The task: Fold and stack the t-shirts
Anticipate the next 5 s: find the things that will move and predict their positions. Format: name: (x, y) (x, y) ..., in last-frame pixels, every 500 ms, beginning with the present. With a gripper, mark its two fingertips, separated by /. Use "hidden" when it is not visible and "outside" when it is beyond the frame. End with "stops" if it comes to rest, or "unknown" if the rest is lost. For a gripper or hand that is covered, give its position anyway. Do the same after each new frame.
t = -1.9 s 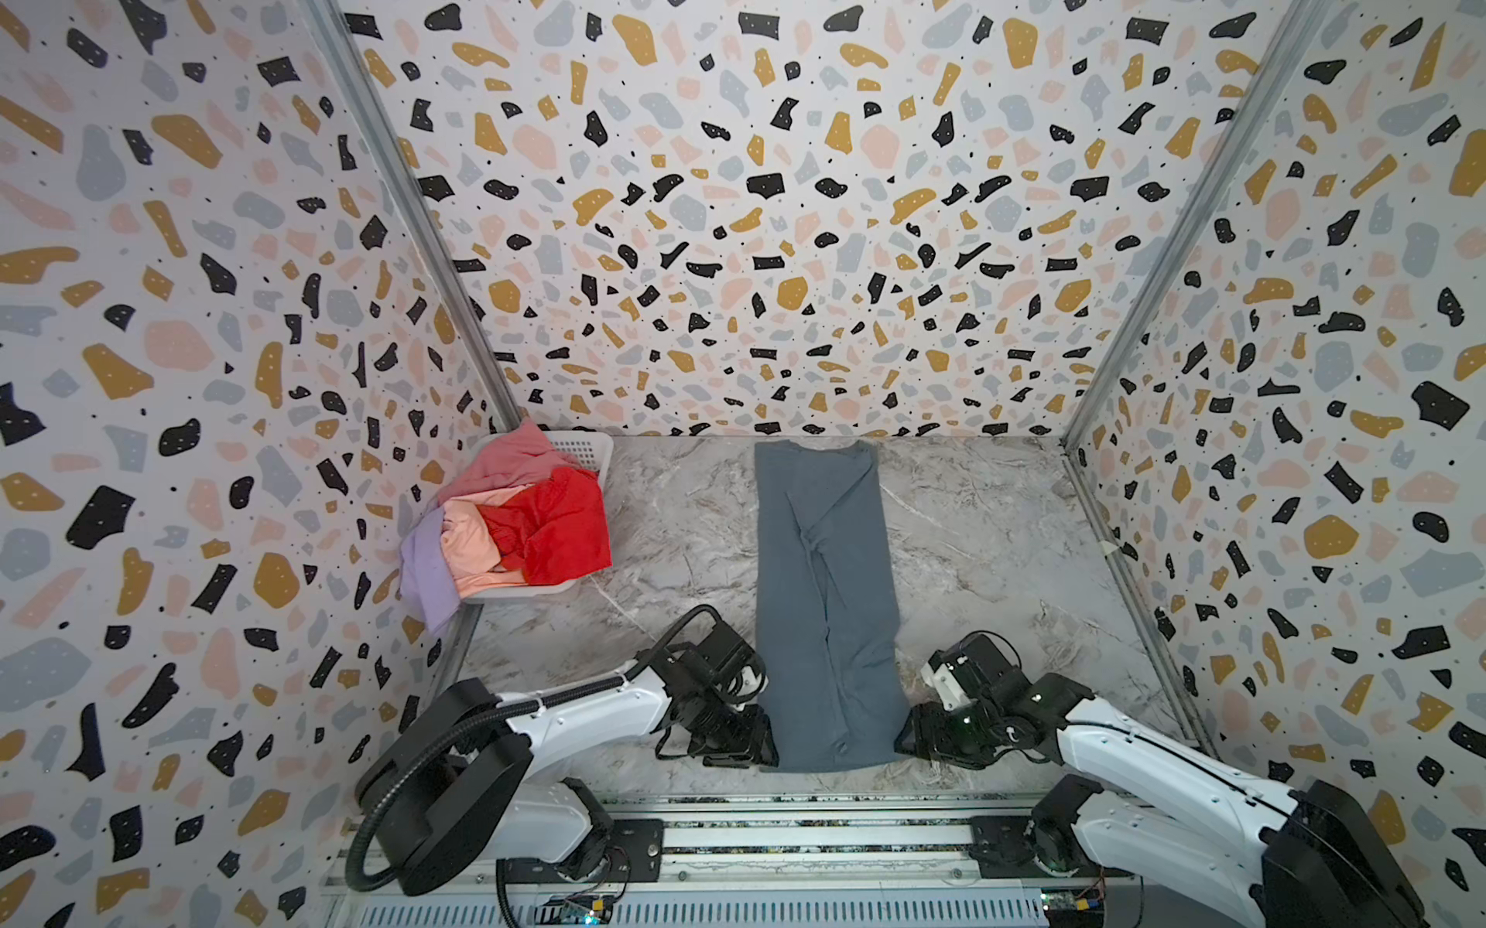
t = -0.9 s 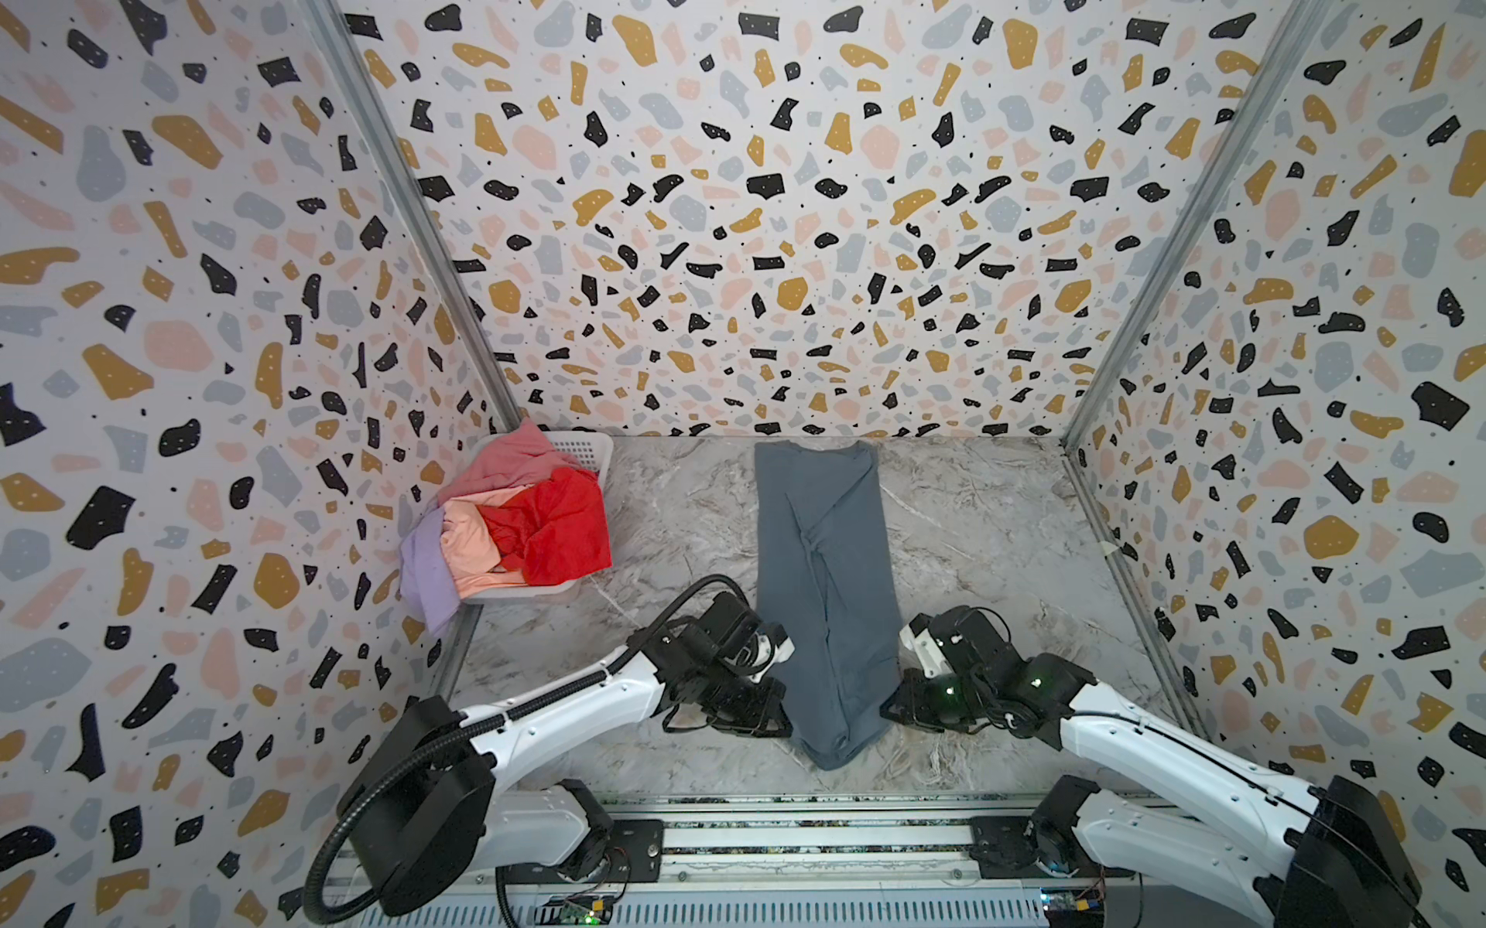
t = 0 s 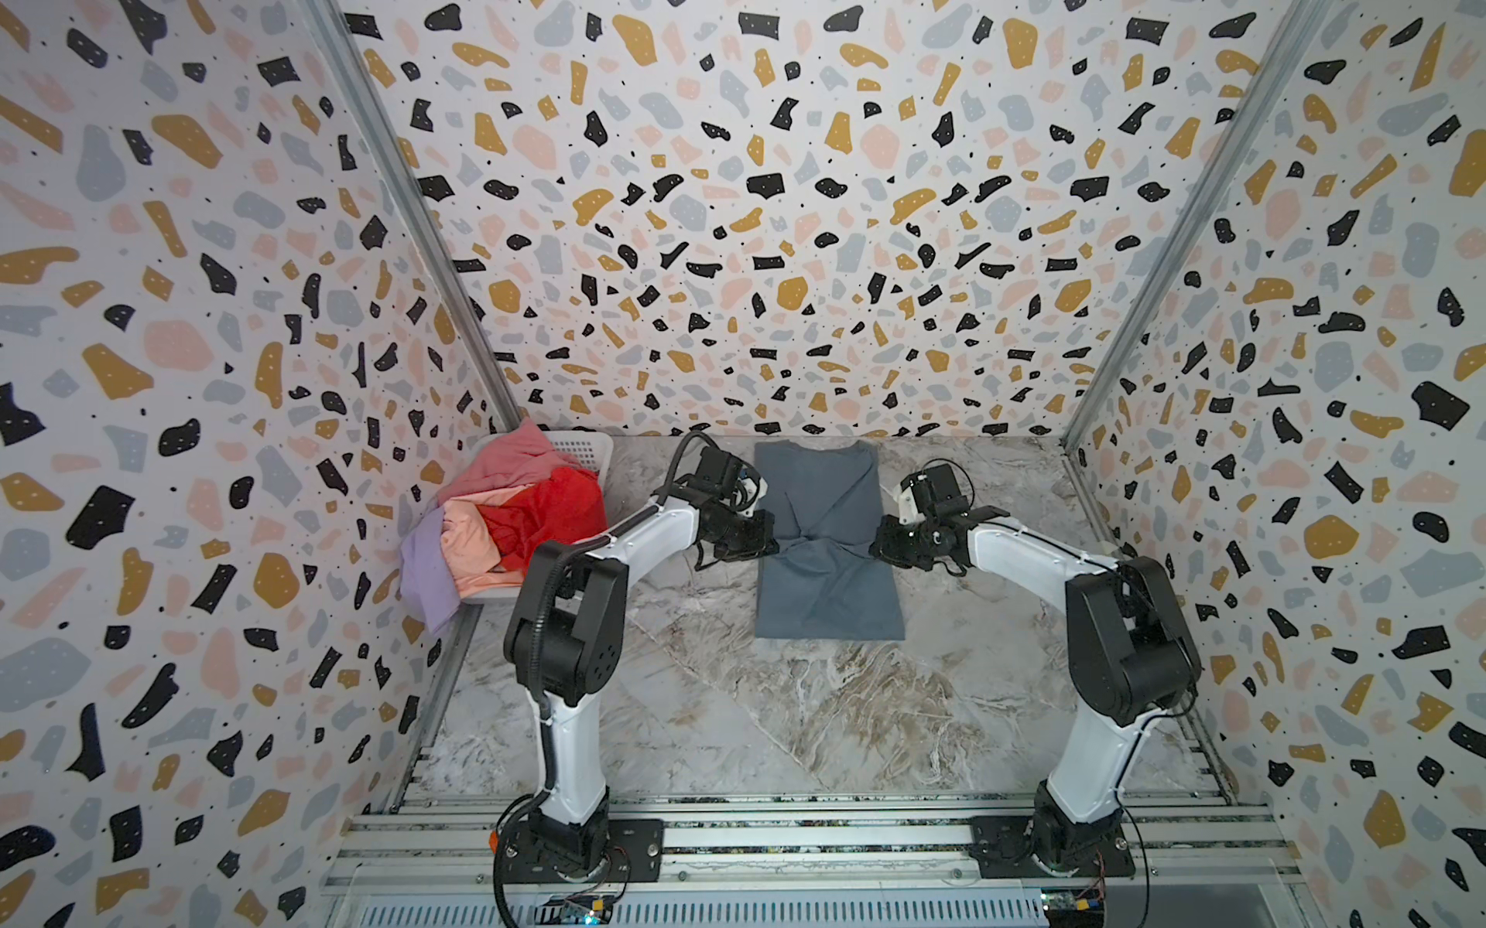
grey-blue t-shirt: (824, 545) (824, 543) (824, 541) (824, 541) (824, 544) (821, 566) (817, 585) (817, 558) (817, 541) stops
robot's left gripper: (779, 548)/(779, 548) (750, 519)/(768, 513) (726, 616)/(750, 605) (747, 633)/(767, 620) (770, 624)/(771, 623) (758, 683)/(758, 683) (784, 611)/(784, 611) (780, 501)/(780, 501) (728, 488)/(745, 470) (780, 495)/(801, 482) (771, 515)/(787, 498)
robot's right gripper: (871, 549)/(873, 550) (885, 519)/(909, 531) (886, 625)/(910, 643) (868, 620)/(887, 641) (876, 620)/(876, 621) (880, 666)/(881, 667) (861, 623)/(862, 623) (849, 508)/(851, 508) (880, 473)/(898, 491) (833, 499)/(851, 514) (852, 481)/(869, 496)

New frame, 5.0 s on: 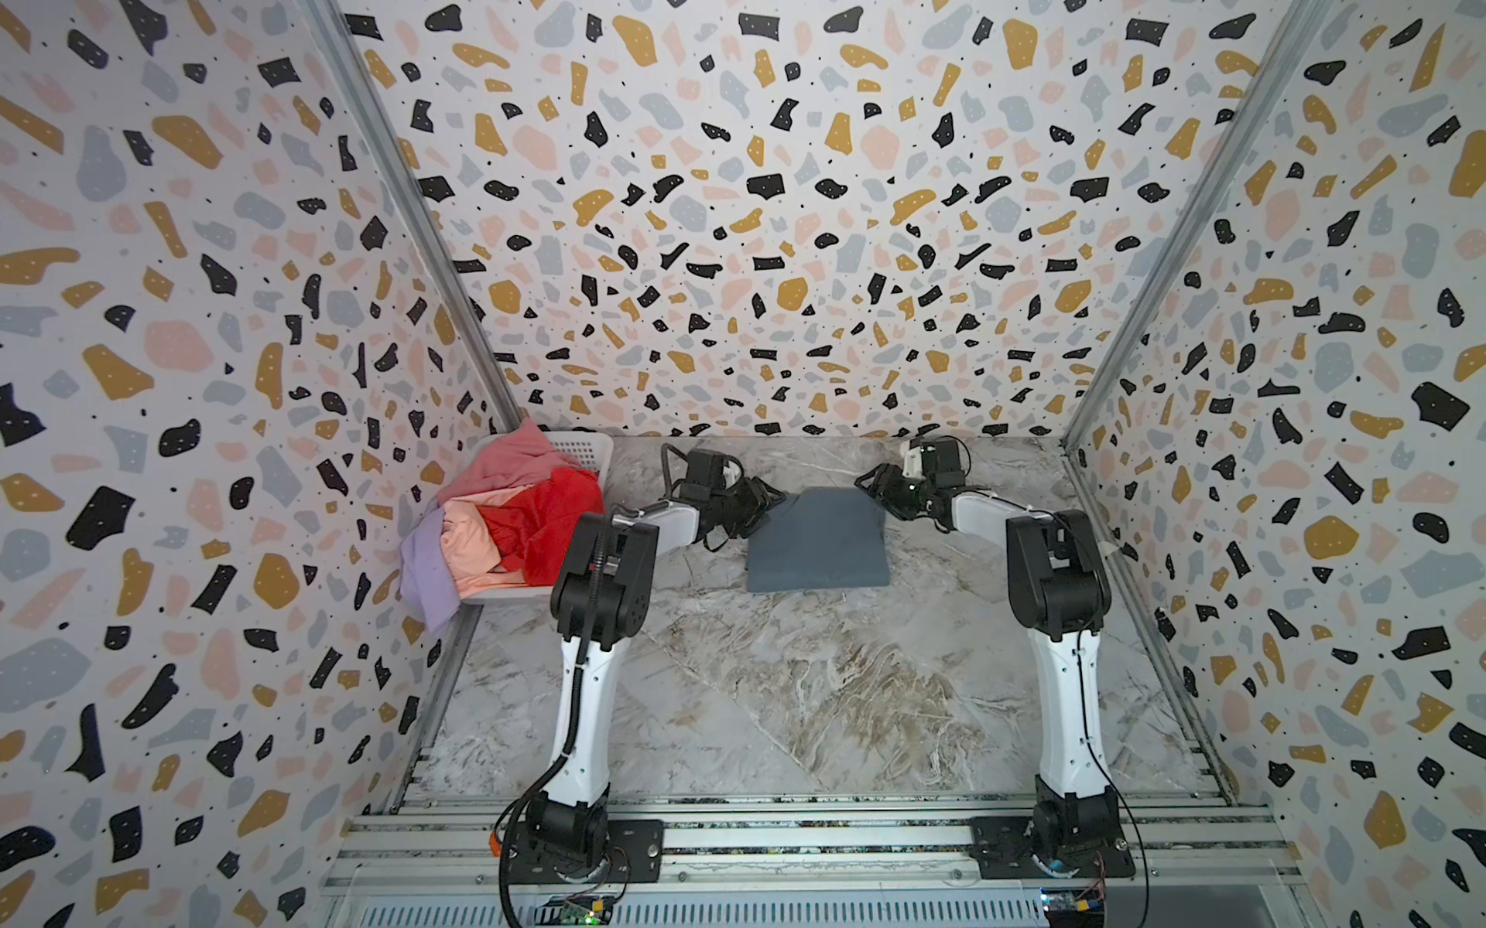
grey-blue t-shirt: (817, 541) (808, 536) (808, 536) (937, 558) (960, 575) (984, 593) (1018, 621) (1066, 672) (1075, 679) (1069, 664) (1076, 655)
robot's left gripper: (768, 516)/(783, 498) (747, 493)/(769, 479) (759, 531)/(787, 526) (904, 574)/(931, 581) (869, 517)/(896, 520) (785, 509)/(814, 505) (779, 503)/(807, 497) (782, 509)/(809, 503) (778, 509)/(806, 503) (770, 513)/(799, 506) (766, 507)/(795, 499)
robot's right gripper: (857, 481)/(873, 496) (883, 492)/(904, 507) (915, 483)/(950, 495) (1014, 506)/(1059, 532) (991, 538)/(1029, 564) (942, 555)/(973, 581) (1047, 606)/(1053, 647) (1115, 664)/(1103, 707) (1079, 644)/(1084, 694) (1026, 617)/(1028, 661) (1060, 596)/(1065, 641)

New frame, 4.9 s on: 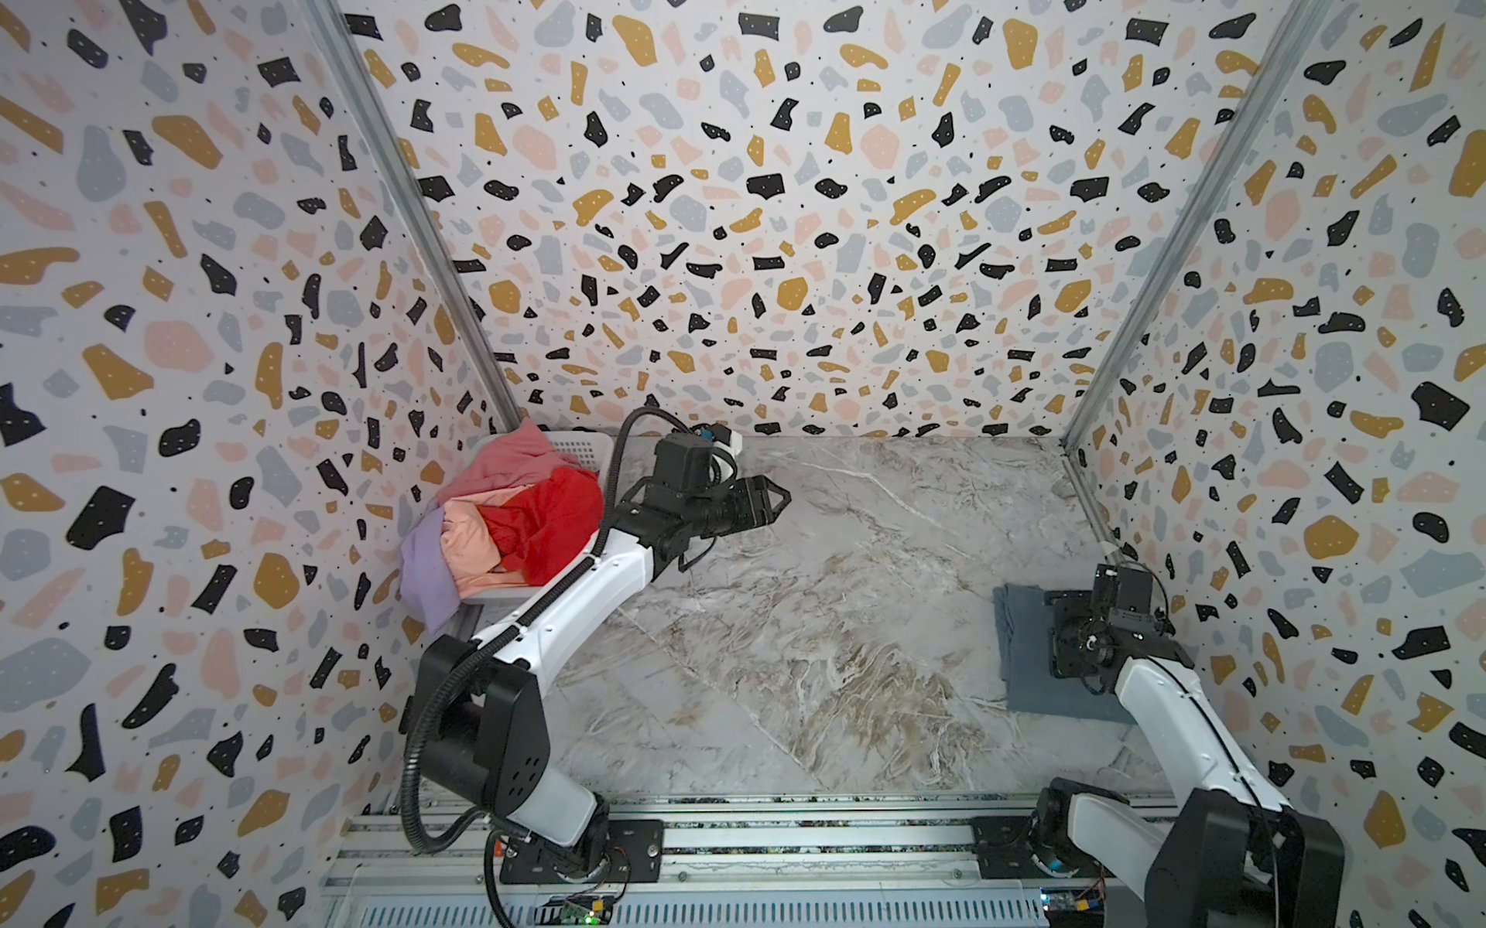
grey-blue t-shirt: (1073, 654) (1084, 657) (1084, 672) (1084, 687) stops
robot's left gripper: (765, 506)/(794, 499) (768, 507)/(797, 500) (766, 511)/(796, 503) (765, 510)/(795, 503) (758, 508)/(789, 500) (664, 442)/(705, 428) (541, 483)/(605, 465) (531, 592)/(589, 569) (544, 587)/(603, 569) stops
robot's right gripper: (1052, 603)/(1054, 649) (1061, 610)/(1073, 655) (1092, 642)/(1105, 689) (1054, 626)/(1068, 671) (1053, 645)/(1067, 693) (1077, 464)/(1107, 512) (987, 462)/(1046, 474) (986, 539)/(1045, 545) (1000, 575)/(1058, 589) (991, 577)/(1049, 586) (982, 567)/(1039, 574)

